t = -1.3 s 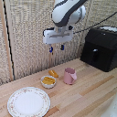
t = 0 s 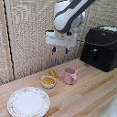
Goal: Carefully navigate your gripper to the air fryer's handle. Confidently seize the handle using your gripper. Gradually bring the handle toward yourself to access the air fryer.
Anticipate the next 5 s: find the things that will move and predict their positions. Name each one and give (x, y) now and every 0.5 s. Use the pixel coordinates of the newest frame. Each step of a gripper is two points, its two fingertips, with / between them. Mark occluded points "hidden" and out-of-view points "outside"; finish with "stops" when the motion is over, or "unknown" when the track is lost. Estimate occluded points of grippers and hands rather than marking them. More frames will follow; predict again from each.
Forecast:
gripper: (66, 52)/(56, 51) (70, 55)/(61, 53) (75, 56)/(67, 53) (78, 51)/(70, 48) (82, 48)/(73, 46) (91, 49)/(83, 46) (98, 50)/(91, 47) (100, 54)/(93, 51) (100, 57)/(92, 54) (97, 57)/(92, 56) (97, 57)/(93, 56)

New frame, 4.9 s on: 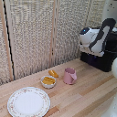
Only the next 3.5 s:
black air fryer basket: (99, 55) (97, 56) (96, 56) (94, 57) (94, 57) (93, 58) (90, 60) (86, 62)
gripper: (97, 57)/(93, 56) (95, 58)/(92, 57) (92, 60)/(88, 58) (90, 61)/(86, 59) (89, 62)/(85, 60) (90, 61)/(86, 60) (87, 64)/(83, 63) (80, 68)/(76, 66)

